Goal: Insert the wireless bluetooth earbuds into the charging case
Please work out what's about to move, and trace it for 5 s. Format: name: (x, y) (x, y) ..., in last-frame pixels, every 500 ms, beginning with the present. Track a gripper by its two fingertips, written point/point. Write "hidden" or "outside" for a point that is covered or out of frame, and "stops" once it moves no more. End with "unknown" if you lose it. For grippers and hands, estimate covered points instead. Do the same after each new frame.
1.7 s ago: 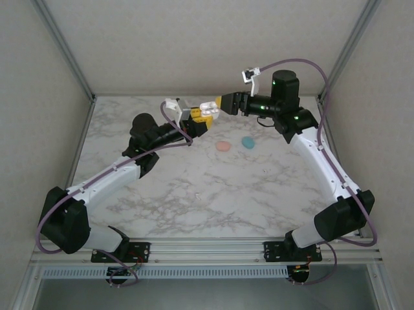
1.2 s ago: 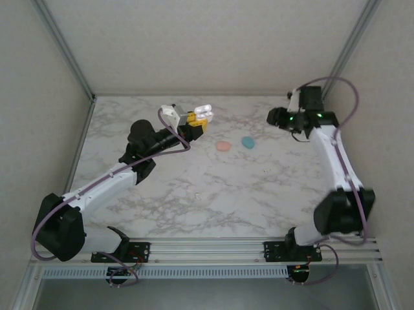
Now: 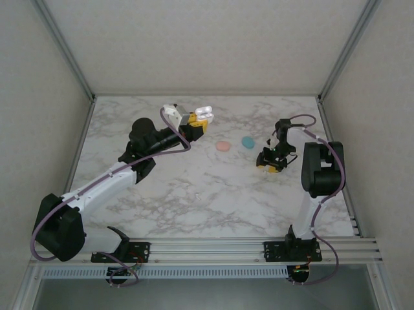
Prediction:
robot's right gripper: (258, 168)/(267, 171) (254, 173)/(264, 176) (259, 168)/(269, 169) (258, 170)/(267, 173) (258, 173)/(265, 176) (259, 174)/(264, 176) (252, 155)/(257, 156) (234, 114)/(240, 112) (221, 103)/(227, 101) (216, 105)/(222, 103) (213, 108)/(219, 105)

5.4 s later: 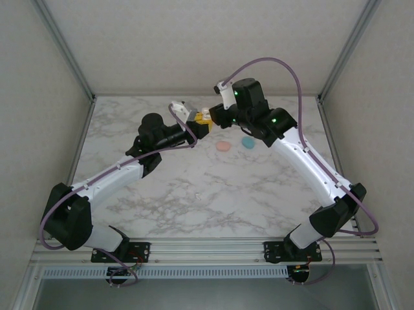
white charging case: (210, 116) (209, 115) (209, 115) (208, 113) (209, 113) (208, 111) (208, 112) (201, 114) (179, 110) (166, 111) (166, 112)
robot's left gripper: (209, 116)/(212, 119) (209, 116)/(212, 119) (209, 116)/(212, 119) (209, 114)/(211, 117) (208, 114)/(211, 117) (207, 113)/(210, 116) (207, 114)/(210, 117) (200, 116)/(203, 119) (177, 113)/(181, 116) (163, 114)/(168, 117) (164, 115)/(168, 118)
robot's right gripper: (212, 111)/(217, 108) (209, 113)/(216, 109) (208, 113)/(217, 109) (206, 112)/(218, 109) (214, 104)/(226, 102) (215, 106)/(219, 105) (211, 109)/(215, 108) (243, 96)/(254, 97) (230, 150)/(241, 153) (199, 187)/(210, 185) (193, 194)/(203, 192)

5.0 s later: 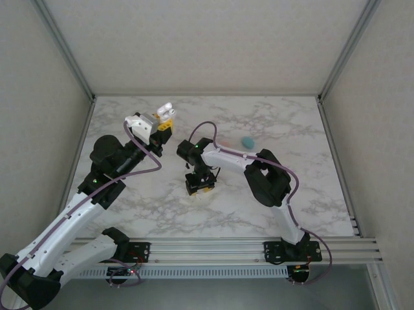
white charging case: (166, 112) (168, 112) (169, 113) (173, 114) (190, 113) (212, 115) stops
white earbud: (197, 196) (197, 196) (199, 196) (202, 191) (234, 139) (233, 116) (225, 116) (218, 117) (211, 117) (211, 116) hidden
robot's left gripper: (164, 115)/(168, 118) (165, 115)/(170, 118) (167, 115)/(171, 118) (170, 116)/(174, 119) (189, 115)/(192, 118) (210, 117)/(213, 120) (214, 116)/(217, 119) stops
robot's right gripper: (193, 195)/(203, 192) (193, 196)/(201, 194) (194, 196)/(201, 195) (199, 190)/(204, 189) (233, 134)/(238, 136) (232, 107)/(237, 109) (218, 106)/(223, 108) (212, 109)/(216, 111) stops

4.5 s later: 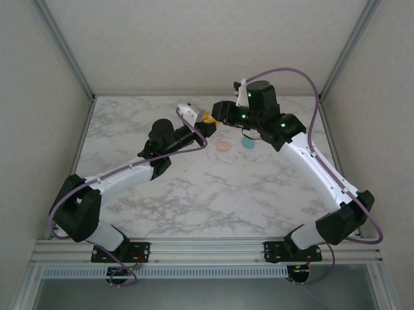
white charging case: (214, 114) (214, 113) (213, 113) (217, 116) (219, 118) (220, 119) (220, 119) (221, 120) (222, 121) (220, 123) (218, 125)
robot's left gripper: (214, 114)/(218, 116) (214, 114)/(218, 117) (213, 112)/(217, 116) (216, 118)/(218, 122) (218, 120)/(221, 123) (219, 120)/(221, 124) (219, 120)/(221, 124) (219, 121)/(222, 125) (220, 122)/(222, 126) (218, 120)/(221, 124) (213, 124)/(216, 127)
robot's right gripper: (211, 111)/(217, 112) (210, 110)/(218, 112) (213, 106)/(226, 107) (238, 96)/(253, 101) (226, 99)/(239, 105) (224, 106)/(235, 111) (220, 107)/(231, 112) (220, 110)/(230, 114) (222, 112)/(232, 116) (224, 114)/(234, 118) (251, 111)/(274, 117)

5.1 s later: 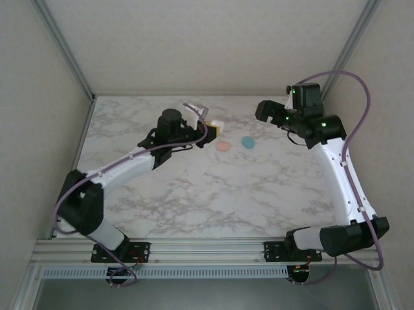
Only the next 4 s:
white charging case: (217, 126) (212, 147) (209, 160) stops
robot's left gripper: (215, 126)/(218, 128) (217, 152)/(220, 151) (212, 160)/(215, 159) (205, 162)/(212, 160) (183, 152)/(203, 148) (123, 142)/(146, 134) (115, 144)/(138, 140) (117, 142)/(140, 139) (118, 154)/(140, 151)
robot's right gripper: (261, 110)/(284, 119) (264, 114)/(284, 127) (259, 116)/(279, 129) (259, 117)/(278, 130) (276, 123)/(299, 132) (271, 148)/(294, 149) (267, 157)/(288, 157) (268, 152)/(289, 153) (268, 152)/(289, 153)

